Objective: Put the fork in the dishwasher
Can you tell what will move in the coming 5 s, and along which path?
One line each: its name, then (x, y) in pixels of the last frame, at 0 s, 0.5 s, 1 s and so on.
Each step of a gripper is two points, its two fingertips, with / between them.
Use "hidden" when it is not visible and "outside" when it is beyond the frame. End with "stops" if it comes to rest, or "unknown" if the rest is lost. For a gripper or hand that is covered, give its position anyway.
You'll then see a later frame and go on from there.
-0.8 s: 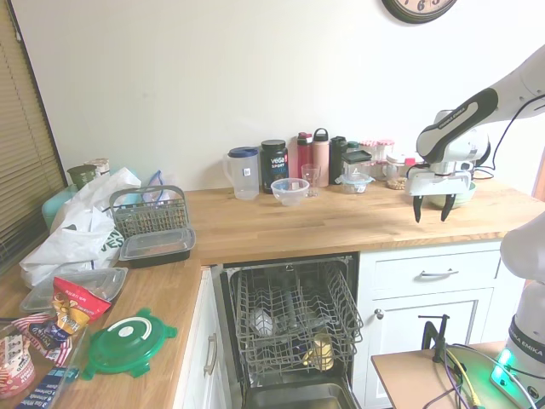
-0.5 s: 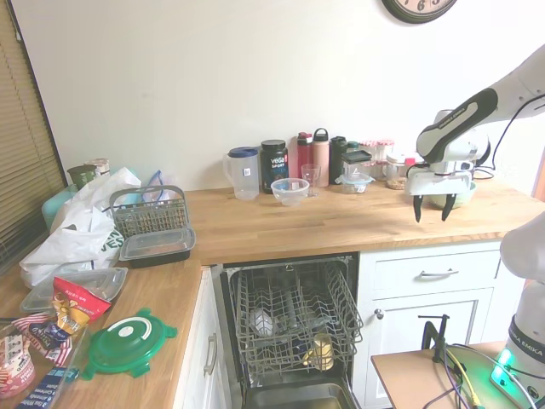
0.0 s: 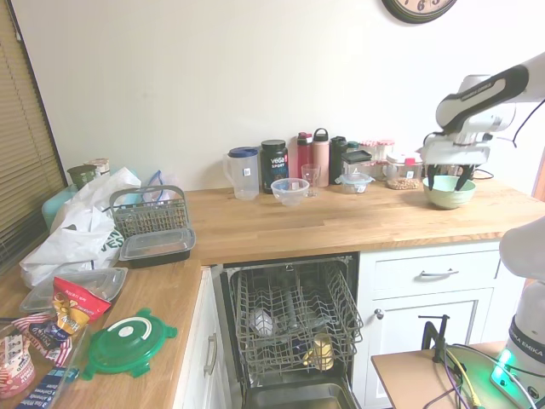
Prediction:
fork with white handle: (456, 191) (456, 191) (456, 191) (456, 191) (456, 191) (456, 191) (456, 191) (463, 176) (459, 166) (424, 179) (383, 211)
robot gripper: (430, 190)/(456, 190) (442, 181)/(467, 184) (446, 180)/(471, 184) (442, 188)/(465, 190) (444, 190)/(464, 191) (447, 191)/(461, 191) (450, 192)/(459, 191) (458, 177)/(466, 177) (453, 167)/(461, 168) (418, 181)/(427, 181) (377, 214)/(386, 212)

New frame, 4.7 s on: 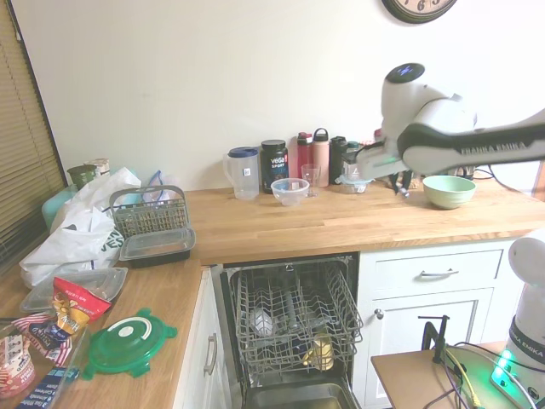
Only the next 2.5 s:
fork with white handle: (403, 190) (365, 230) (327, 270) (298, 307) (300, 331) (302, 347)
robot gripper: (397, 193)/(405, 192) (360, 232)/(368, 230) (323, 272)/(331, 268) (290, 301)/(300, 297) (276, 291)/(292, 284) (267, 284)/(287, 276)

